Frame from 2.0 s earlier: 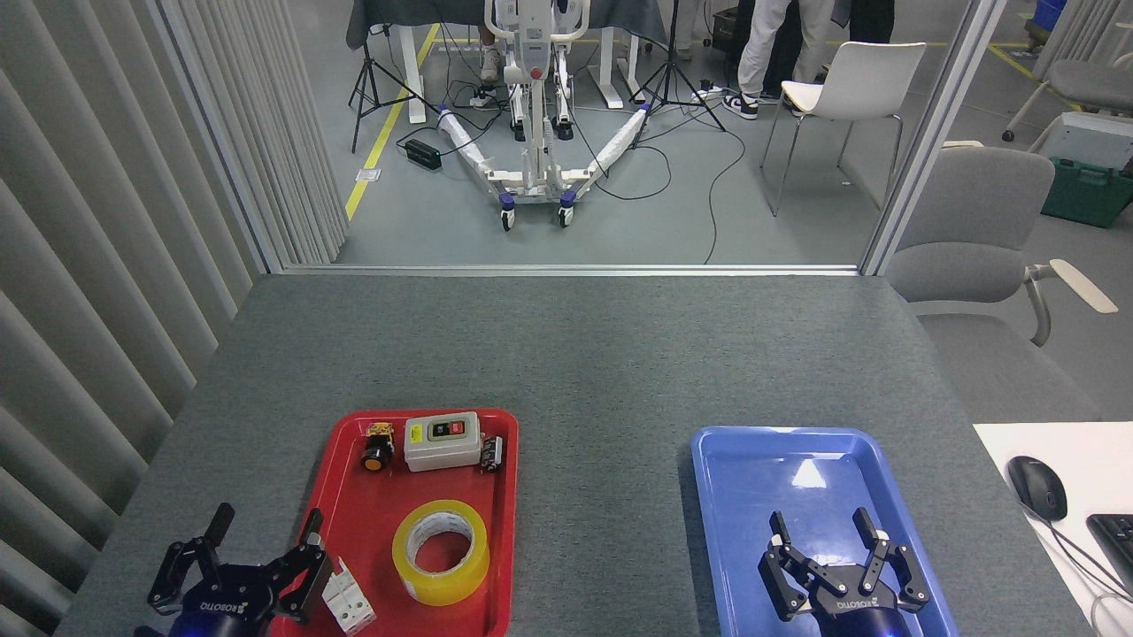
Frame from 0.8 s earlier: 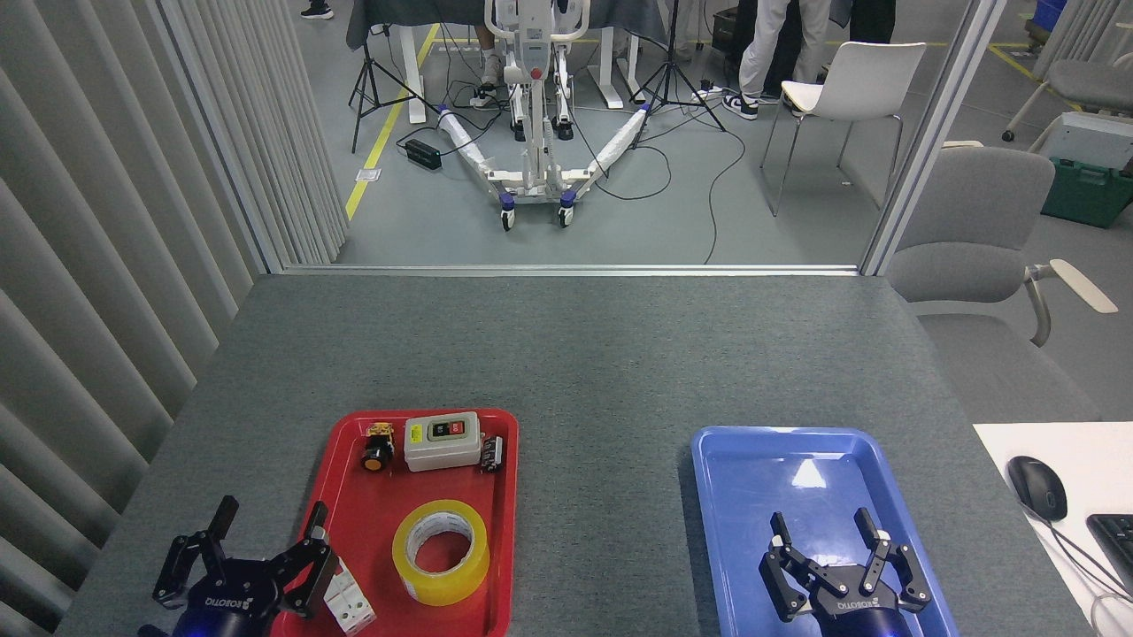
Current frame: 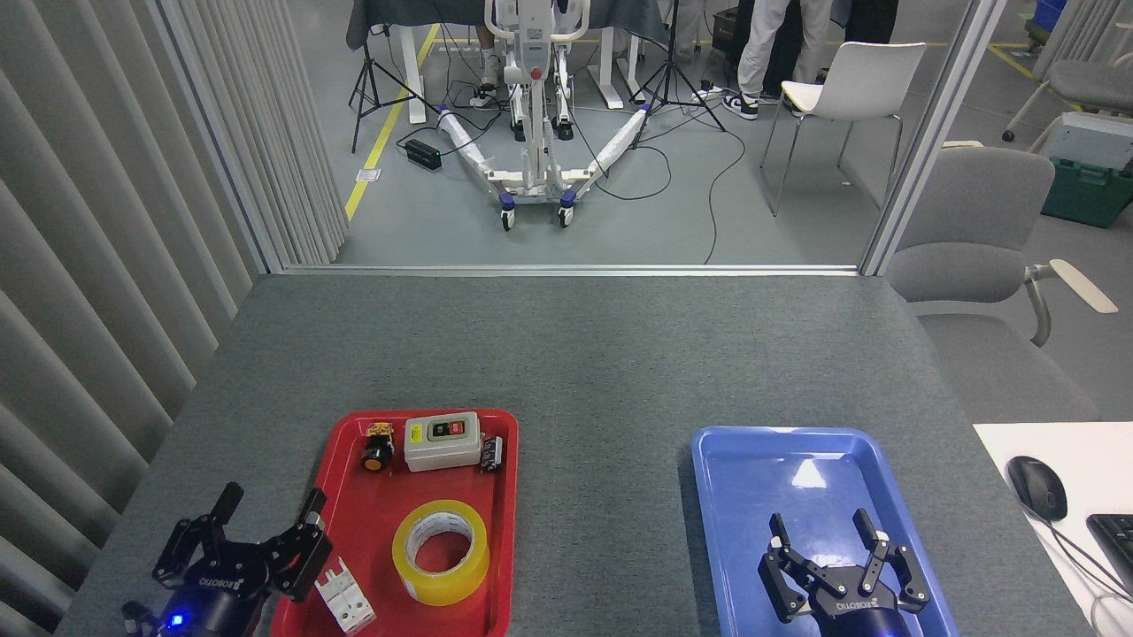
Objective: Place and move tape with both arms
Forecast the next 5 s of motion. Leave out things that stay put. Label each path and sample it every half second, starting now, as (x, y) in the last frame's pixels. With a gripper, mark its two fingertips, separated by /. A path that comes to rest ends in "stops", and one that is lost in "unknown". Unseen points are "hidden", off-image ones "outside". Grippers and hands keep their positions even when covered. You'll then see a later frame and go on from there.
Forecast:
yellow tape roll: (441, 552) (441, 552) (441, 552) (441, 552) (441, 552) (446, 554) (517, 499) (579, 508) (578, 514) (616, 536) (627, 544)
robot's left gripper: (243, 482)/(320, 488) (323, 465)/(383, 490) (341, 487)/(396, 517) (372, 508)/(425, 533) (387, 524)/(428, 541) (424, 537)/(424, 537) (506, 476)/(506, 476) (578, 494)/(578, 494) (569, 501)/(569, 501) (616, 523)/(616, 523) (621, 529)/(621, 529)
robot's right gripper: (851, 511)/(775, 517) (851, 512)/(774, 518) (851, 511)/(775, 517) (851, 511)/(774, 518) (855, 511)/(778, 517) (855, 512)/(778, 518) (856, 512)/(779, 519) (815, 535)/(758, 582) (771, 538)/(721, 597) (710, 544)/(662, 612) (664, 560)/(625, 620)

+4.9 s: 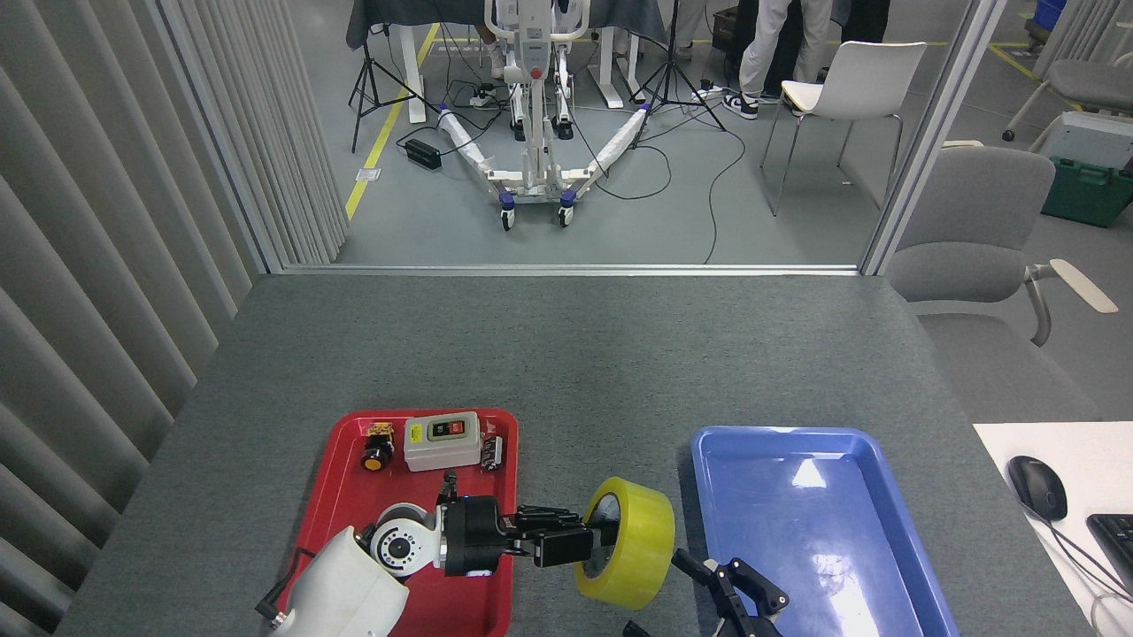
yellow tape roll: (625, 543) (634, 548) (662, 561) (692, 564) (730, 561) (804, 528) (864, 517) (885, 547) (872, 551) (862, 553) (859, 557)
robot's left gripper: (620, 529)/(620, 529) (628, 533)/(628, 533) (654, 554)/(656, 556) (625, 536)/(645, 562) (473, 456)/(512, 457) (317, 452)/(392, 465) (343, 466)/(412, 486) (351, 505)/(419, 529) (337, 488)/(407, 510) (323, 492)/(393, 515) (320, 495)/(390, 518)
robot's right gripper: (670, 557)/(627, 623) (653, 567)/(622, 615) (635, 578)/(619, 601) (639, 583)/(636, 589) (682, 594)/(679, 598) (765, 532)/(756, 535) (828, 517)/(814, 519) (834, 566)/(834, 566) (825, 550)/(825, 550) (815, 550)/(810, 550) (826, 550)/(810, 547)

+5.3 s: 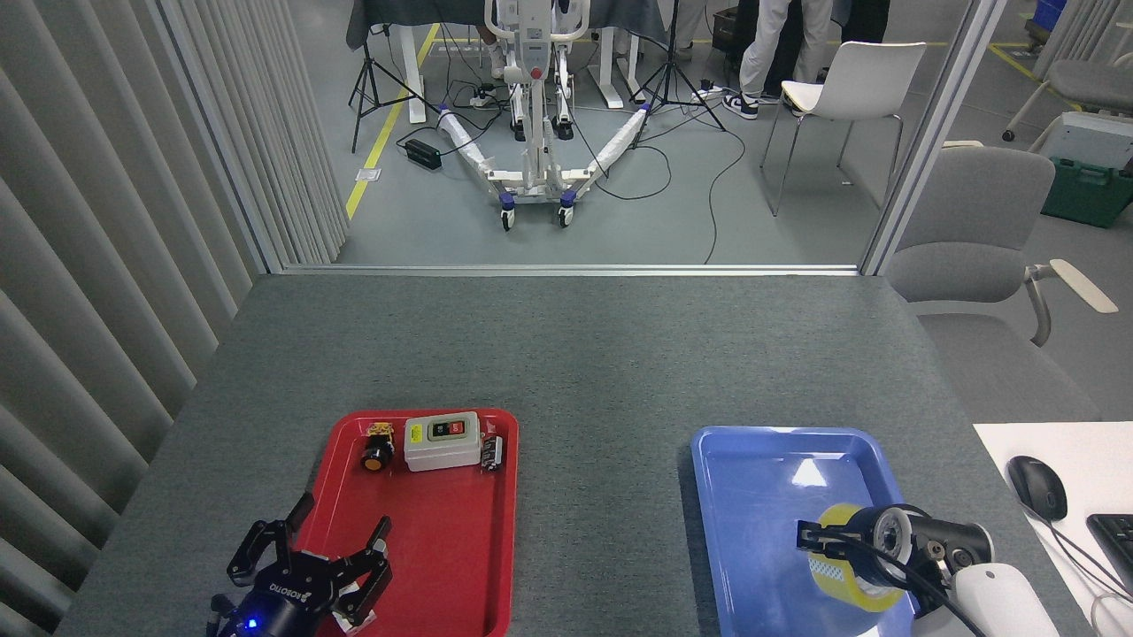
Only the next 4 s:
yellow tape roll: (859, 557) (825, 558) stops
robot's left gripper: (319, 493)/(389, 515) (320, 486)/(390, 509) (296, 474)/(368, 491) (280, 476)/(352, 489) (270, 481)/(341, 489) stops
robot's right gripper: (857, 552)/(796, 542) (871, 544)/(801, 530) (897, 414)/(824, 413) (942, 426)/(864, 432) (952, 482)/(874, 480) (933, 505)/(857, 501) (922, 512)/(848, 507) (910, 508)/(836, 505) (906, 508)/(831, 506)

